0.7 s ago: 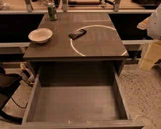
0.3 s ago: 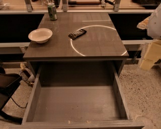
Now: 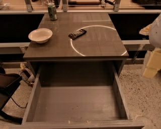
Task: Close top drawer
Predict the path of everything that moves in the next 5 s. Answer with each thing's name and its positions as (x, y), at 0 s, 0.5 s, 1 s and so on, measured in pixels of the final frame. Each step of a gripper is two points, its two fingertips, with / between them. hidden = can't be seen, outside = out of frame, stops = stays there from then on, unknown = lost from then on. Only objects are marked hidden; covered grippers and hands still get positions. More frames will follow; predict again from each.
grey top drawer: (77, 96) (77, 96) (77, 96) (77, 96) (77, 96) (77, 96) (77, 96) (77, 96) (77, 96) (77, 96) (77, 92)
robot gripper: (140, 33)/(146, 77) (148, 52)/(155, 102) (148, 86)/(153, 123) (148, 112)/(151, 127) (145, 123)/(148, 128) (141, 125)/(145, 128) (137, 127)/(141, 128) outside outside outside outside

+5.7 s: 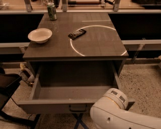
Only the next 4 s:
grey top drawer: (77, 85) (77, 82) (77, 80) (77, 78) (77, 76) (77, 75) (77, 72) (77, 72) (77, 70)
robot gripper: (98, 117)/(104, 118) (95, 109)/(102, 110) (95, 106)/(101, 108) (94, 102)/(100, 104) (93, 97)/(99, 99) (92, 92)/(97, 94) (88, 85)/(93, 87) (87, 85)/(93, 88) (88, 84)/(93, 87)

